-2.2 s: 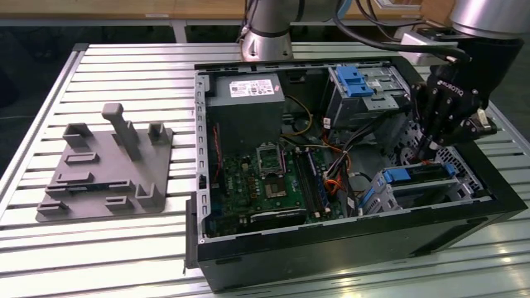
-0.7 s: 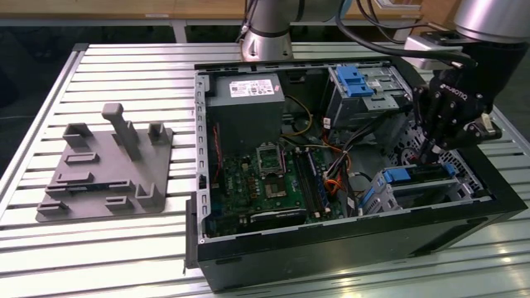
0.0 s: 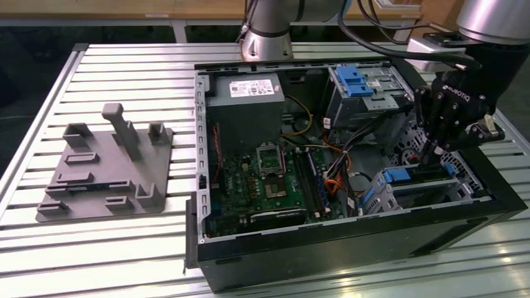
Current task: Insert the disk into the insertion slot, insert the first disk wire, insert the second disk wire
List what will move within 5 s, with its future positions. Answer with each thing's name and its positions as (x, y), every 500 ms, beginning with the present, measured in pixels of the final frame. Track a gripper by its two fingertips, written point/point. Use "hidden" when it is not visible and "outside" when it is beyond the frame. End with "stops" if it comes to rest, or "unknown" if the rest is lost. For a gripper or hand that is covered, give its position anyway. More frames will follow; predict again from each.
blue SATA cable connector: (425, 159) (425, 160) (424, 162) (424, 163) (424, 164) (425, 162) (427, 160) (428, 157) (423, 147) (420, 143) (419, 142)
gripper: (427, 161)/(429, 163) (428, 162)/(429, 164) (427, 163)/(429, 165) (426, 164)/(428, 166) (427, 165)/(429, 167) (427, 164)/(429, 166) (428, 163)/(430, 165) (432, 158)/(434, 160) (426, 147)/(435, 154) (423, 142)/(432, 149) (423, 143)/(431, 150)

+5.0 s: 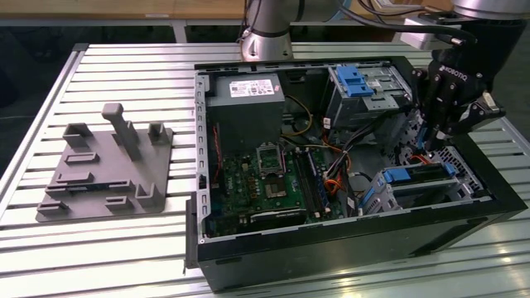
gripper: (423, 143)/(431, 150) (418, 143)/(427, 150) (417, 144)/(425, 151) (417, 145)/(425, 153) (416, 145)/(424, 152) (415, 145)/(423, 153) (413, 146)/(421, 154) (413, 146)/(421, 154) (415, 149)/(418, 152) stops

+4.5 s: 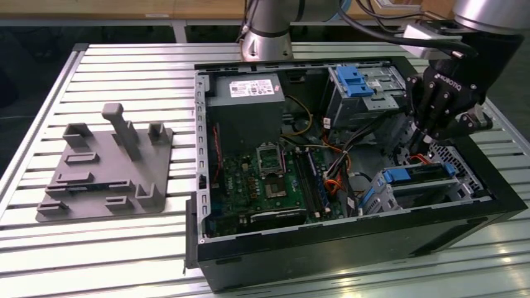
blue SATA cable connector: (414, 147) (414, 147) (415, 150) (417, 152) (419, 153) (420, 155) (421, 157) (421, 159) stops
gripper: (415, 149)/(417, 151) (415, 150)/(417, 152) (417, 153)/(419, 155) (418, 154)/(420, 156) (421, 154)/(423, 156) (423, 156)/(425, 158) (423, 158)/(425, 160) (424, 160)/(426, 163) stops

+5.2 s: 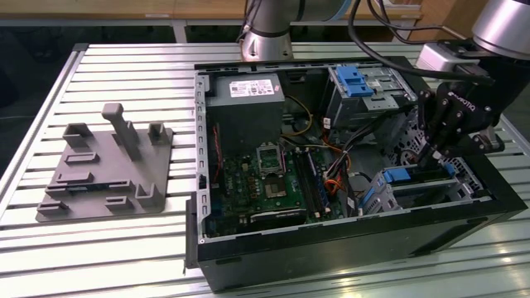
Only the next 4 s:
gripper: (424, 163)/(426, 166) (423, 164)/(425, 167) (423, 165)/(425, 167) (423, 166)/(424, 168) (422, 168)/(424, 170) (419, 166)/(425, 174) (420, 157)/(433, 173) (429, 146)/(443, 163) (441, 140)/(448, 149)

